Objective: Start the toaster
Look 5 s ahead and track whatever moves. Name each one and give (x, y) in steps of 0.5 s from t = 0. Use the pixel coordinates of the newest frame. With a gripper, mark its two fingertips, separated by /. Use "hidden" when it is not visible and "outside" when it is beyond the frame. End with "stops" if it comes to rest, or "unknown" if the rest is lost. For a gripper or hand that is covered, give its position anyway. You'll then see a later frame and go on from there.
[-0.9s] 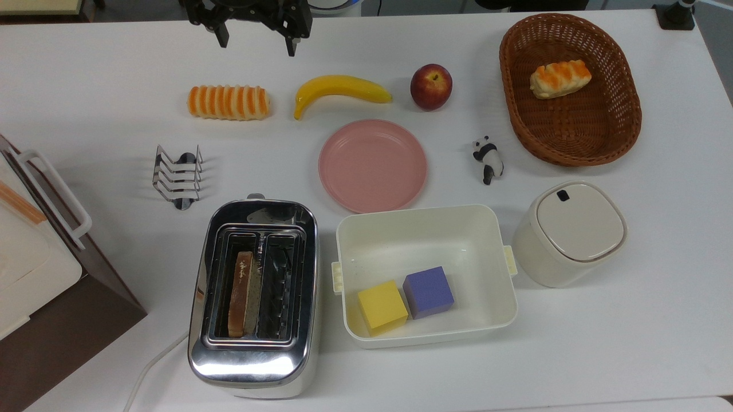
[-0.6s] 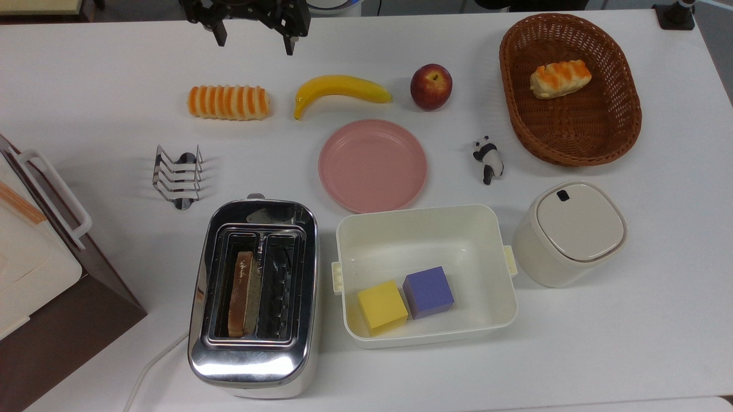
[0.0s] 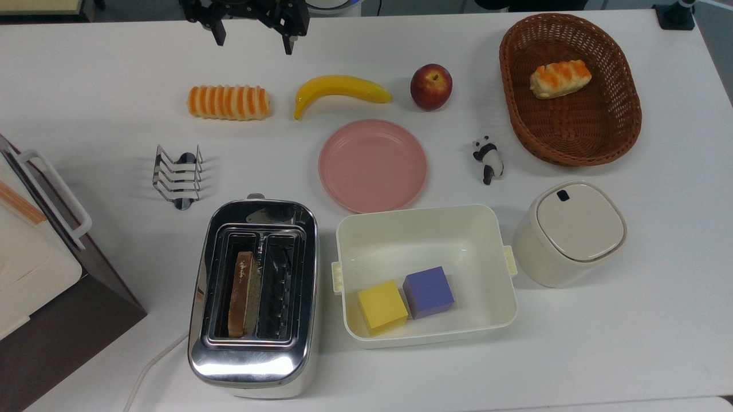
gripper: (226, 43)/(288, 51) (220, 35)/(282, 43) (223, 37)/(284, 45) (228, 44)/(289, 52) (236, 67)/(296, 75) (252, 124)/(275, 126) (260, 189)/(260, 189) (264, 214)/(265, 214) (264, 215)/(265, 215) (247, 187)/(247, 187) (253, 117)/(283, 117)

